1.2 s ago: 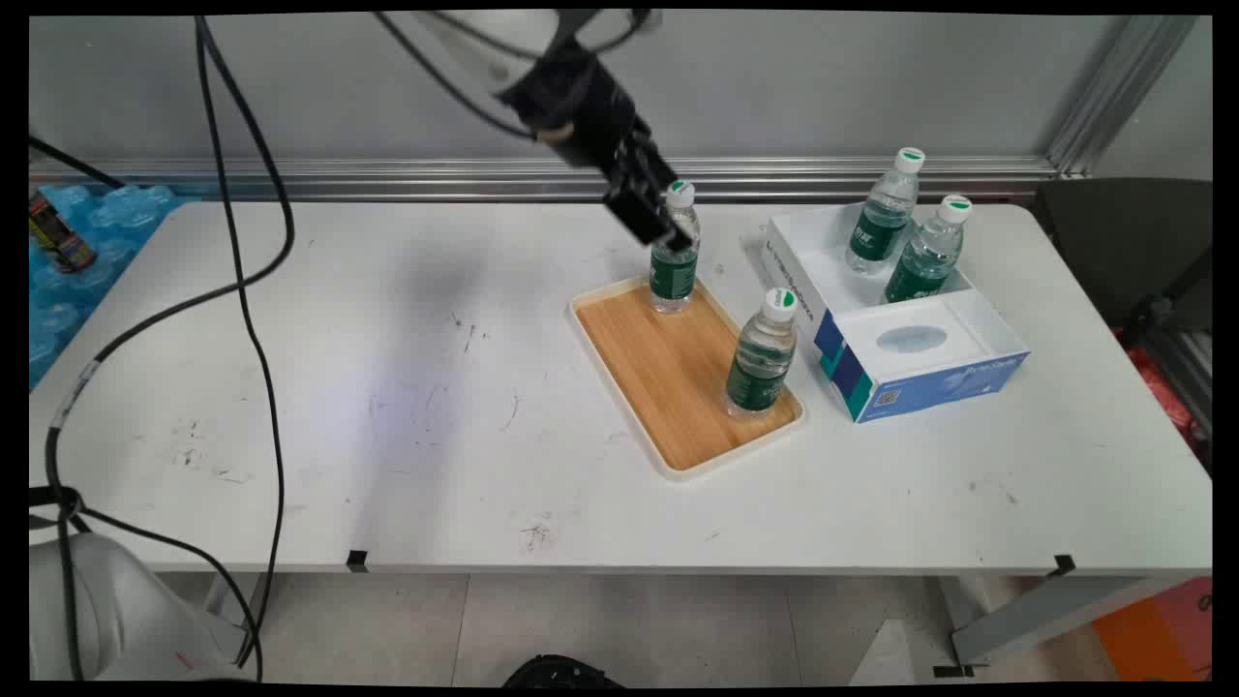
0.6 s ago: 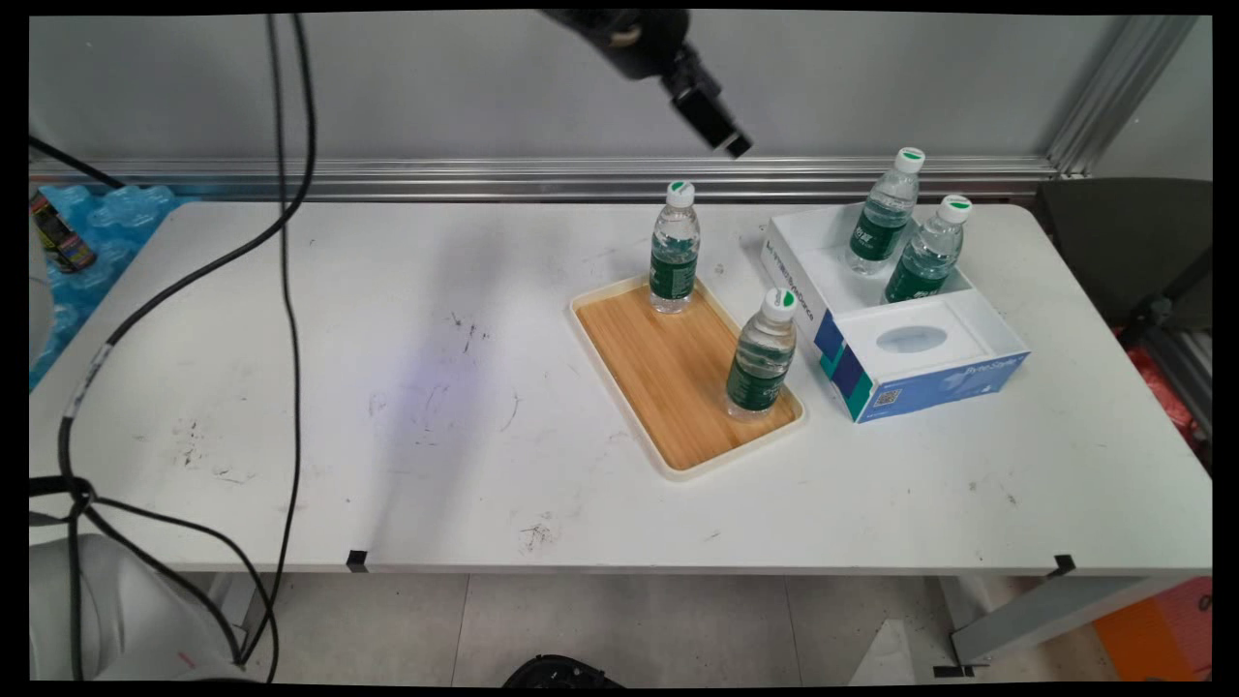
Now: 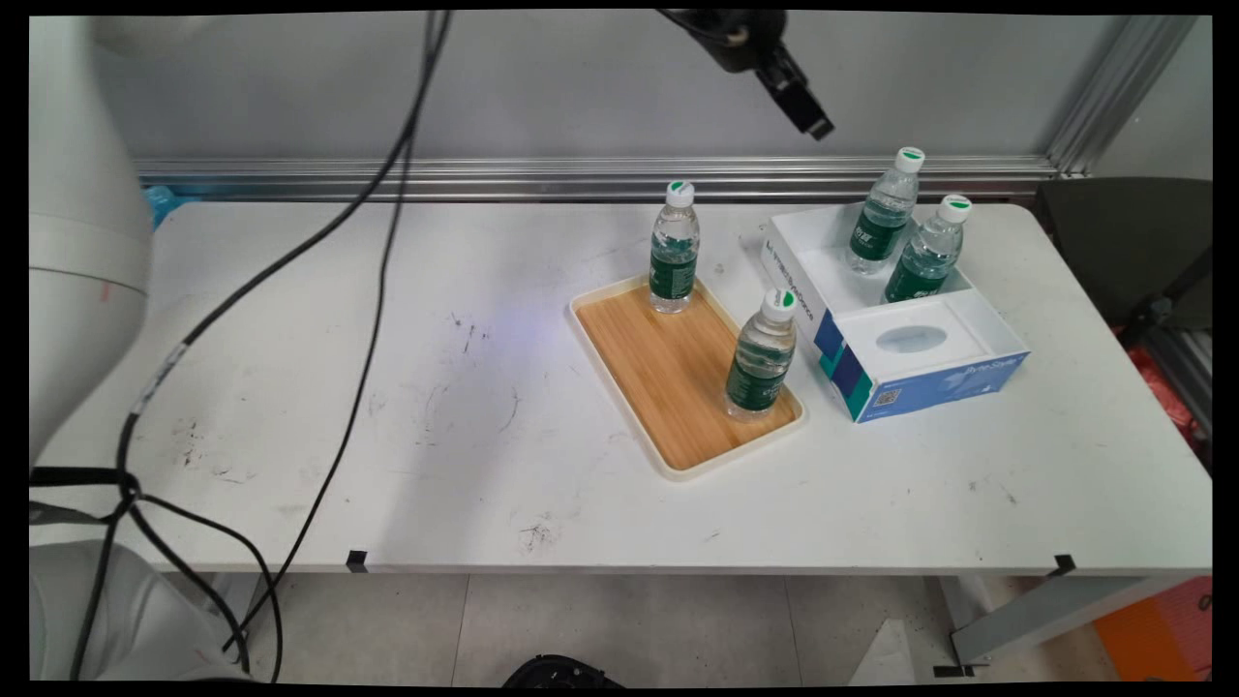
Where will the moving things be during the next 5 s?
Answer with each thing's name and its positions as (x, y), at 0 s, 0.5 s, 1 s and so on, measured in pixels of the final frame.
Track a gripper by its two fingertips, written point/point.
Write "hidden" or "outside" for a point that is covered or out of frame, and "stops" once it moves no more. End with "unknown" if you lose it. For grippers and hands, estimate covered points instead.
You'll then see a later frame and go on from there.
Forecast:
clear water bottle with green label: (885, 213) (885, 213) (885, 213) (885, 213) (884, 212) (885, 202) (898, 164) (894, 107) (836, 93) (754, 103) (660, 151)
black robot gripper: (821, 134)/(811, 116) (855, 166)/(842, 144) (875, 197)/(861, 171) (890, 216)/(874, 187) (896, 221)/(880, 193) (898, 212)/(885, 189) (911, 175)/(899, 152) (909, 119)/(897, 95) (851, 107)/(841, 81) (768, 119)/(760, 89) (670, 170)/(669, 134)

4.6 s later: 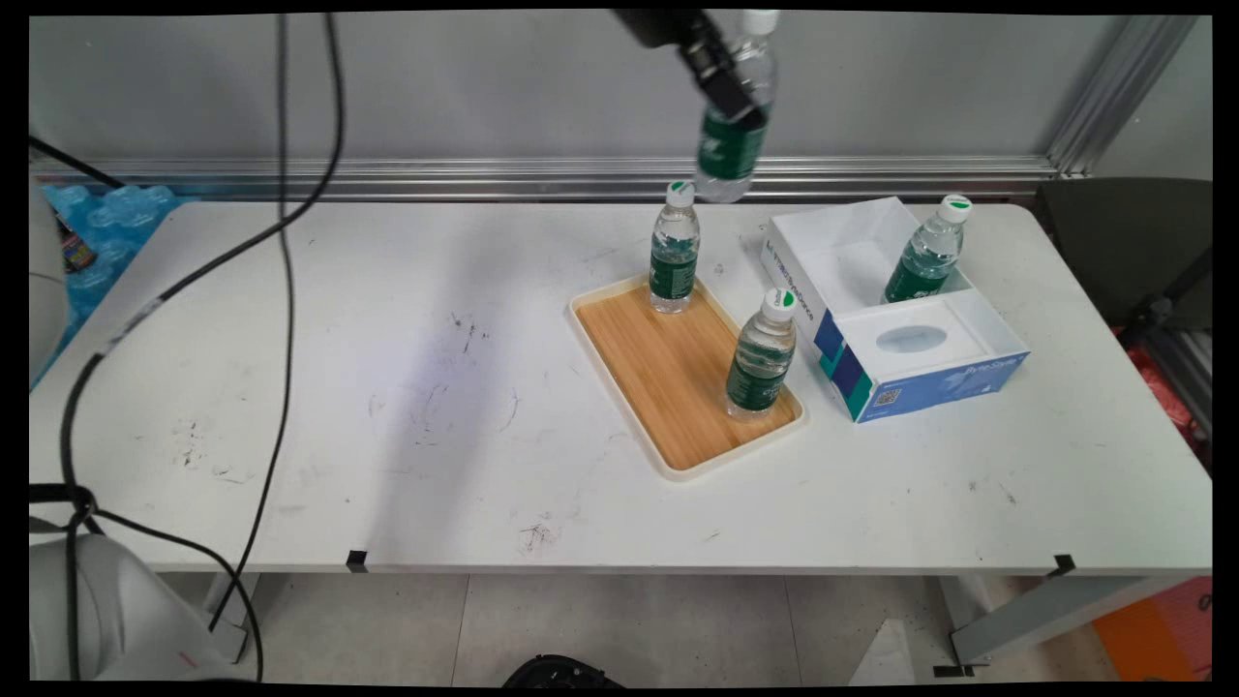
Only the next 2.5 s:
clear water bottle with green label: (738, 105) (645, 163) (627, 223) (647, 263) (654, 281) (660, 298)
black robot gripper: (751, 122)/(743, 91) (655, 182)/(655, 145) (635, 242)/(643, 199) (653, 282)/(659, 241) (659, 300)/(664, 260) (664, 318)/(670, 277)

